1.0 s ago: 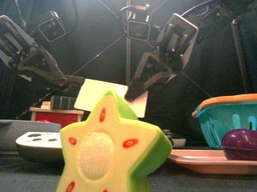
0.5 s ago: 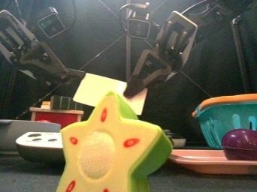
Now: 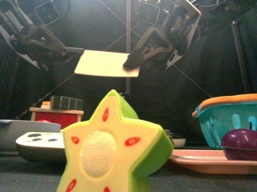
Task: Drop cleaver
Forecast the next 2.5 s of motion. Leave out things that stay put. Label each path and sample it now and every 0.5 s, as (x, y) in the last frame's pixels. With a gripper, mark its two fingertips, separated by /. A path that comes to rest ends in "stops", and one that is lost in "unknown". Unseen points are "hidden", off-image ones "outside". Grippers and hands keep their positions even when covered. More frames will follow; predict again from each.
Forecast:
toy cleaver with black handle: (102, 62) (106, 53) (120, 64) (158, 86) (179, 110) (181, 126)
left gripper: (70, 56)/(67, 53) (74, 50)/(72, 47) (89, 59)/(88, 56) (126, 78)/(126, 74) (149, 99)/(149, 95) (154, 109)/(155, 105)
right gripper: (125, 69)/(129, 69) (135, 50)/(136, 53) (153, 52)/(154, 54) (162, 48)/(164, 50) (164, 50)/(165, 53) (164, 50)/(165, 53)

